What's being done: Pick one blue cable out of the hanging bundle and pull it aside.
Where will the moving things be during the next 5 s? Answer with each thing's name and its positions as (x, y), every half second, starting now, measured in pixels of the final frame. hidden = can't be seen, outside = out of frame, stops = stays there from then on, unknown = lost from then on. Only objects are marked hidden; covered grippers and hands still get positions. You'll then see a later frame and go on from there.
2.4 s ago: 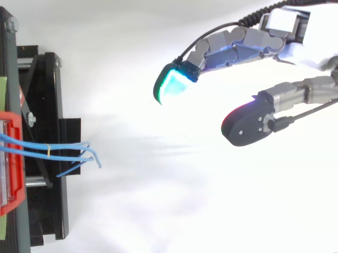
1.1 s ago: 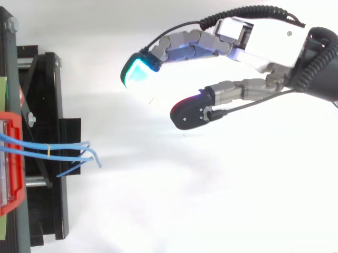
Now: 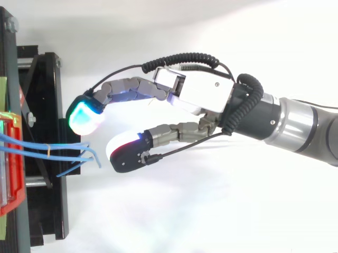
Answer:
blue cable: (53, 147) (54, 147) (55, 147) (60, 146) (62, 142) (61, 140) (63, 141) (64, 144) (69, 143) (71, 132) (75, 117)
blue cable with yellow band: (55, 147) (55, 147) (55, 148) (58, 148) (58, 146) (57, 145) (59, 148) (63, 150) (71, 151) (77, 141) (80, 128)
blue cable with bent end: (57, 158) (57, 158) (57, 158) (59, 157) (56, 159) (55, 159) (54, 160) (55, 165) (55, 166) (56, 156) (56, 150)
robot's hand: (118, 127) (99, 147) (89, 154) (89, 164) (97, 152) (90, 153) (90, 155) (86, 160) (86, 159) (87, 150) (106, 143)

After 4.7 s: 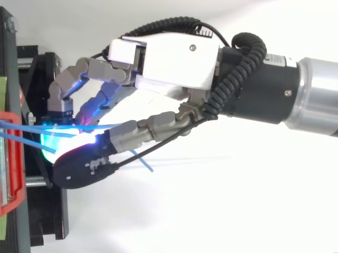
blue cable: (71, 127) (78, 111) (84, 95) (87, 85) (87, 82) (87, 79) (86, 78) (89, 72) (96, 64) (95, 69) (92, 91)
blue cable with yellow band: (79, 137) (80, 122) (81, 107) (92, 95) (85, 97) (84, 95) (83, 94) (75, 99) (69, 103) (65, 109) (64, 119)
blue cable with bent end: (56, 152) (56, 150) (57, 147) (63, 147) (57, 146) stops
robot's hand: (91, 146) (114, 139) (116, 113) (118, 109) (120, 106) (122, 104) (120, 98) (125, 98) (131, 89) (135, 89) (140, 94)

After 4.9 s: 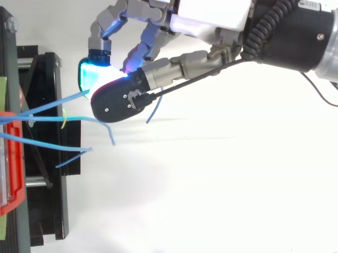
blue cable: (92, 91) (91, 93) (88, 99) (93, 109) (94, 115) (94, 118) (93, 124) (90, 131) (90, 135) stops
blue cable with yellow band: (64, 119) (63, 118) (65, 121) (62, 125) (62, 128) (61, 130) (60, 133) (56, 135) (54, 137) stops
robot's hand: (141, 94) (137, 96) (138, 101) (146, 112) (149, 118) (151, 122) (155, 128) (163, 143) (172, 145) (170, 146) (165, 146)

